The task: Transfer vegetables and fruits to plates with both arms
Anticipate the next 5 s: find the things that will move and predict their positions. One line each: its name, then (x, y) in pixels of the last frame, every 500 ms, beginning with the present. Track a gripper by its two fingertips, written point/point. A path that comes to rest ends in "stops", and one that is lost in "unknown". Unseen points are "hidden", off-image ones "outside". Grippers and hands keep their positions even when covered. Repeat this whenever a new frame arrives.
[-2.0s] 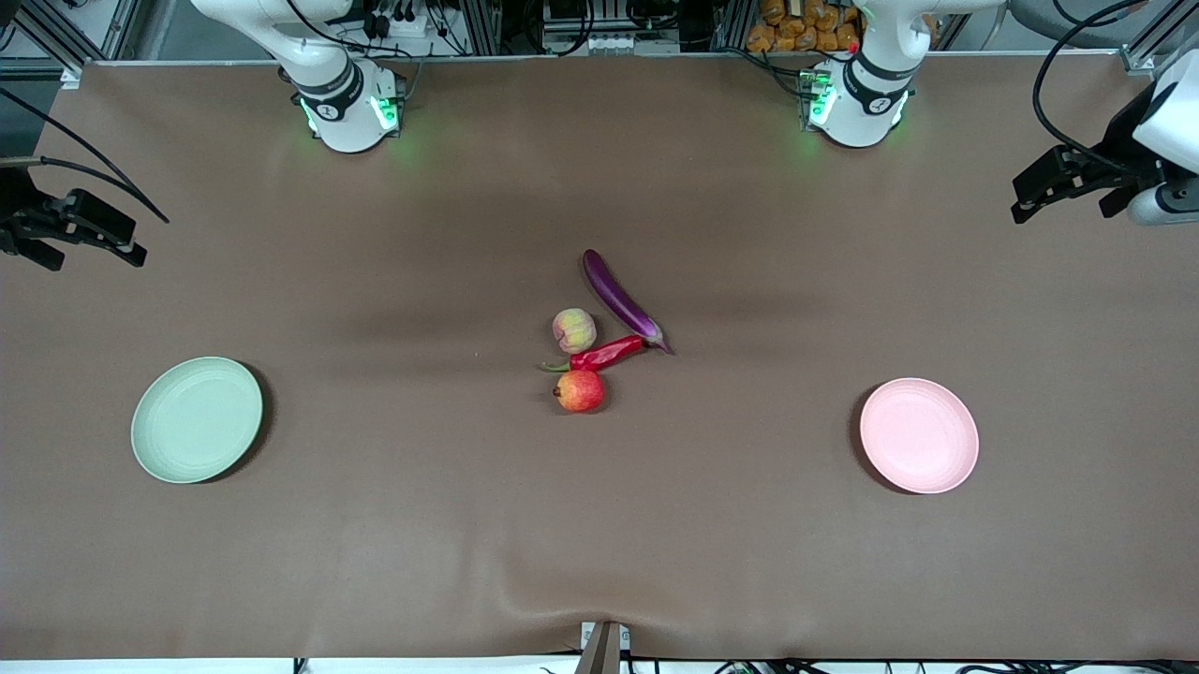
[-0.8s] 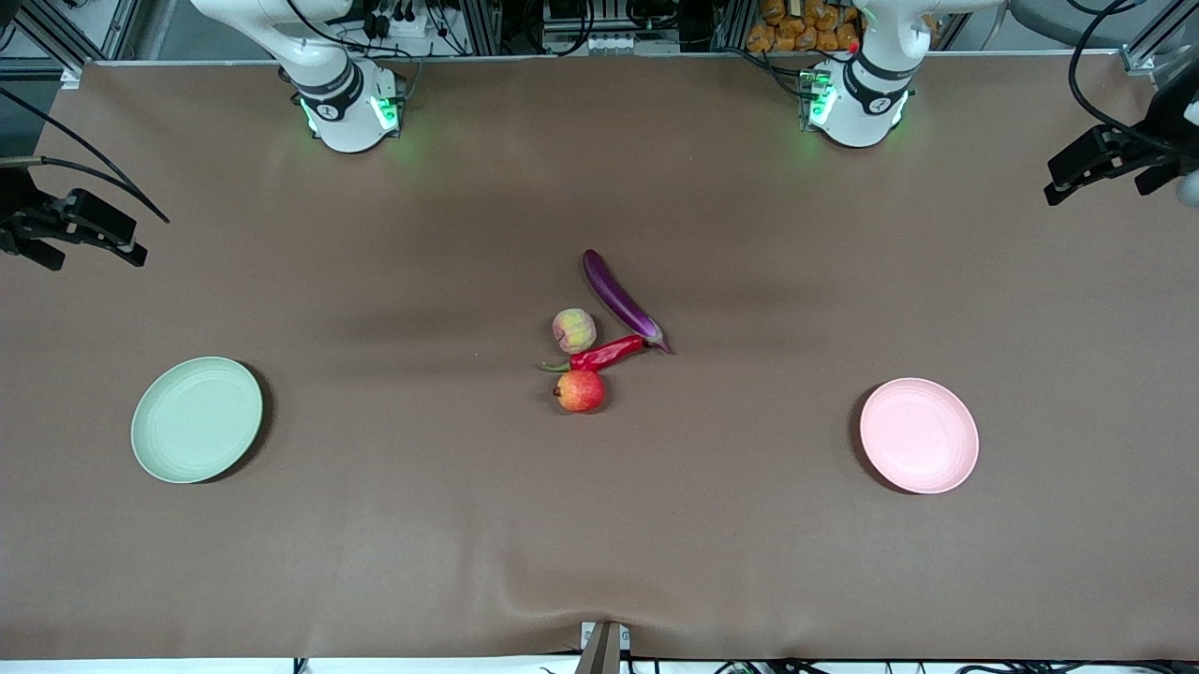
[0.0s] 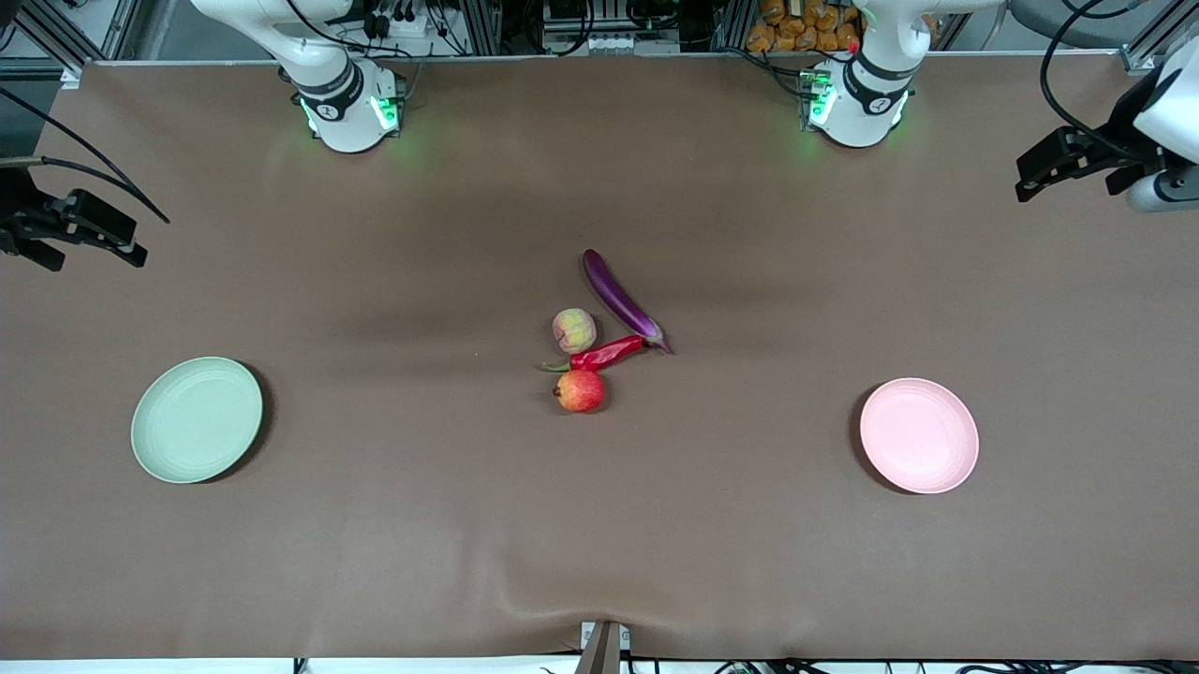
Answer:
purple eggplant: (624, 300) (624, 300) (624, 300) (624, 300) (624, 300) (624, 300) (624, 300) (624, 300) (624, 300) (624, 300) (709, 323)
robot's left gripper: (1021, 196)/(1103, 188) (1016, 198)/(1098, 190) (1011, 201)/(1092, 193) (875, 255)/(943, 241) (739, 297)/(791, 272) (655, 312)/(698, 283) (609, 297)/(647, 274) (608, 303)/(640, 284) (605, 311)/(635, 292) (613, 311)/(632, 299) (661, 318)/(679, 307)
robot's right gripper: (65, 264)/(142, 260) (71, 265)/(147, 260) (71, 264)/(147, 260) (66, 264)/(142, 260) (64, 268)/(141, 264) (122, 325)/(191, 322) (109, 330)/(182, 328) (188, 329)/(255, 334) (324, 330)/(384, 348) (395, 336)/(450, 354) (386, 351)/(438, 373)

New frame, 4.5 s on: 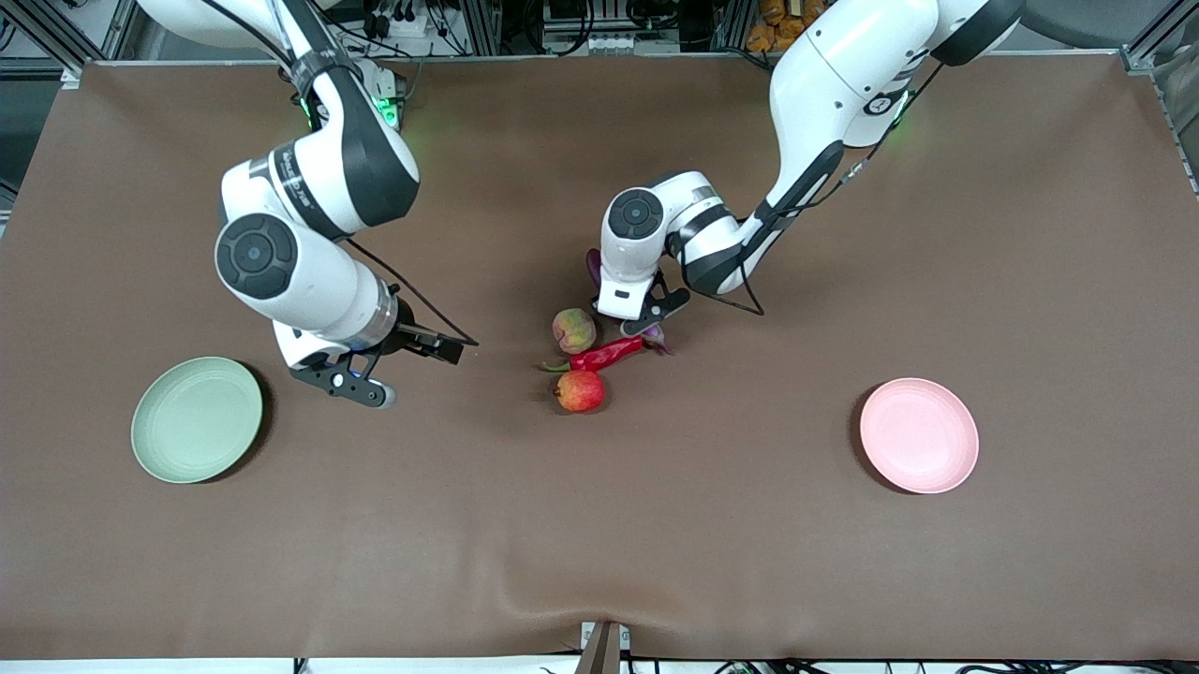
purple eggplant: (624, 300) (717, 325) (809, 351) (904, 375) (929, 386) (932, 397) (931, 405) (925, 408) (922, 412) stops
red pomegranate: (581, 389) (581, 389) (581, 389) (581, 389) (581, 389) (578, 391) (572, 395) (562, 401) (503, 408) (372, 412) (278, 400)
robot's left gripper: (614, 311)/(632, 300) (671, 321)/(688, 310) (788, 360)/(806, 350) (900, 380)/(919, 373) (923, 390)/(942, 384) (925, 401)/(943, 395) (924, 413)/(942, 407) (918, 415)/(936, 409) (915, 421)/(953, 408) (911, 433)/(958, 417) (887, 421)/(935, 403)
robot's right gripper: (395, 337)/(450, 356) (390, 351)/(441, 373) (462, 345)/(504, 377) (530, 356)/(560, 396) (549, 379)/(575, 418) (570, 368)/(598, 405) (573, 371)/(596, 403) (564, 378)/(587, 410) (493, 383)/(523, 415) (347, 396)/(384, 420) (255, 384)/(294, 398)

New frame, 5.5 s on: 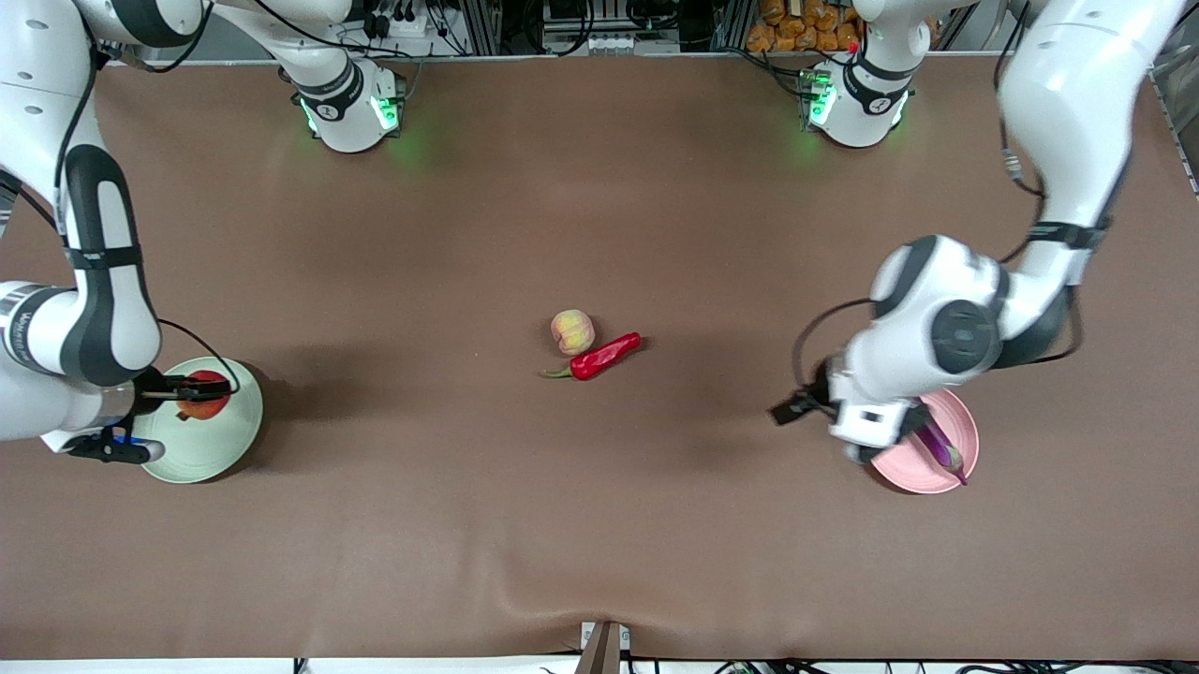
red pomegranate: (204, 393) (178, 393) (192, 391) (183, 387) (180, 382) hidden hidden hidden hidden (180, 382) (180, 382)
red chili pepper: (601, 356) (601, 356) (601, 356) (601, 356) (601, 356) (601, 356) (632, 379) (679, 415) (750, 432) (858, 420) (903, 414)
robot's left gripper: (778, 413)/(821, 383) (670, 403)/(704, 365) (637, 384)/(656, 338) (620, 371)/(628, 325) (619, 371)/(624, 325) (618, 371)/(623, 329) (623, 372)/(625, 358) (667, 424)/(670, 410) (766, 458)/(774, 445) (868, 448)/(881, 439) (915, 447)/(928, 439)
robot's right gripper: (183, 381)/(223, 385) (158, 379)/(197, 383) (170, 377)/(213, 381) (155, 381)/(204, 386) (201, 374)/(249, 392) (259, 368)/(303, 395) (293, 360)/(334, 393) (333, 345)/(371, 385) (419, 330)/(452, 377) (511, 302)/(545, 343) (549, 294)/(583, 330)

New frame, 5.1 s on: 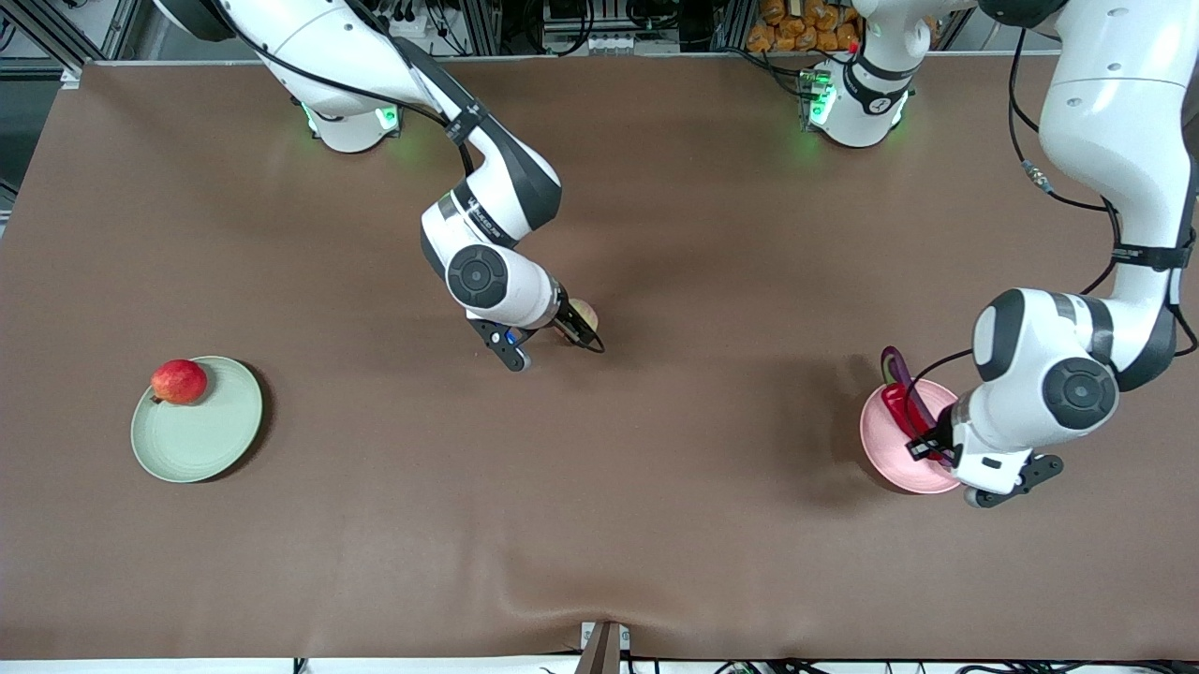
yellow-pink peach: (577, 320) (577, 322) (569, 328) (558, 336) (443, 369) (275, 401) (223, 424) (208, 428) (226, 415) (218, 417) (215, 416)
robot's left gripper: (919, 446)/(933, 439) (921, 446)/(933, 439) (911, 451)/(935, 436) (919, 464)/(963, 438) (958, 434)/(1010, 406) (1021, 337)/(1094, 315) (1038, 256)/(1117, 245) (1035, 238)/(1114, 230) (1022, 233)/(1101, 226) stops
robot's right gripper: (549, 294)/(583, 330) (557, 301)/(590, 336) (563, 306)/(592, 337) (541, 320)/(567, 348) (426, 356)/(458, 380) (247, 391)/(287, 404) (167, 424)/(209, 427) (174, 437)/(216, 439) (184, 420)/(239, 421) (156, 378)/(227, 369) (140, 335)/(222, 326)

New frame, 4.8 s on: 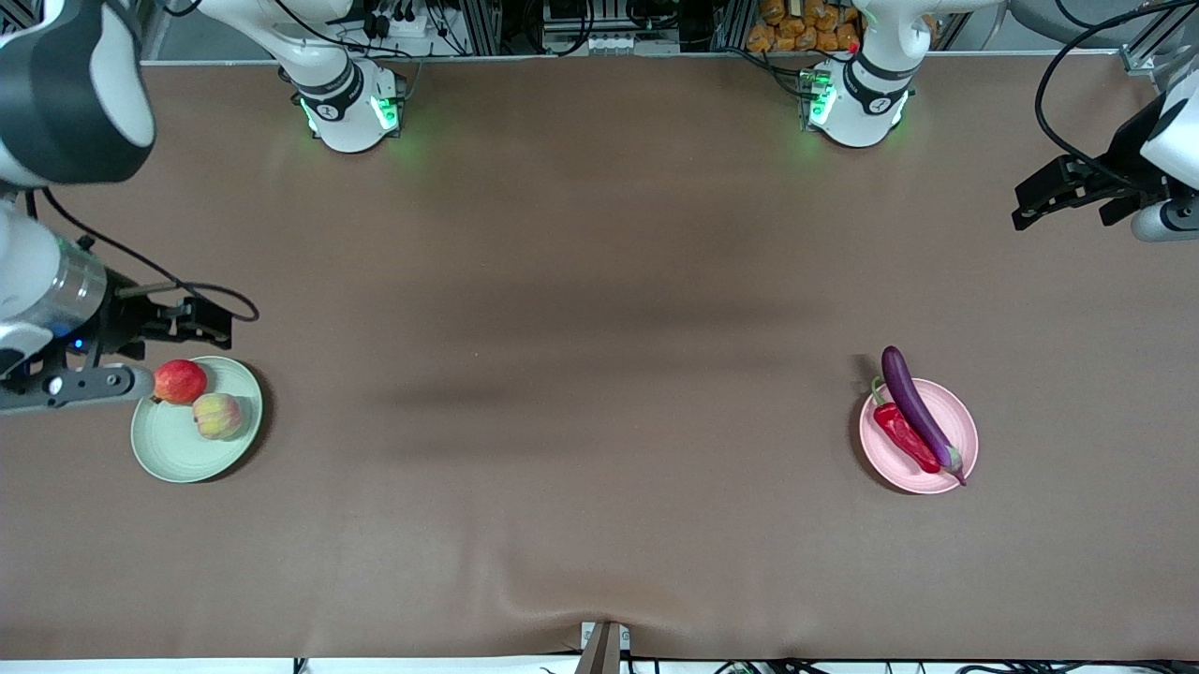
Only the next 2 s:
robot's right gripper: (145, 350)/(225, 341) (96, 309)/(180, 303) (71, 258)/(153, 256) (51, 245)/(134, 243) (45, 246)/(128, 243)

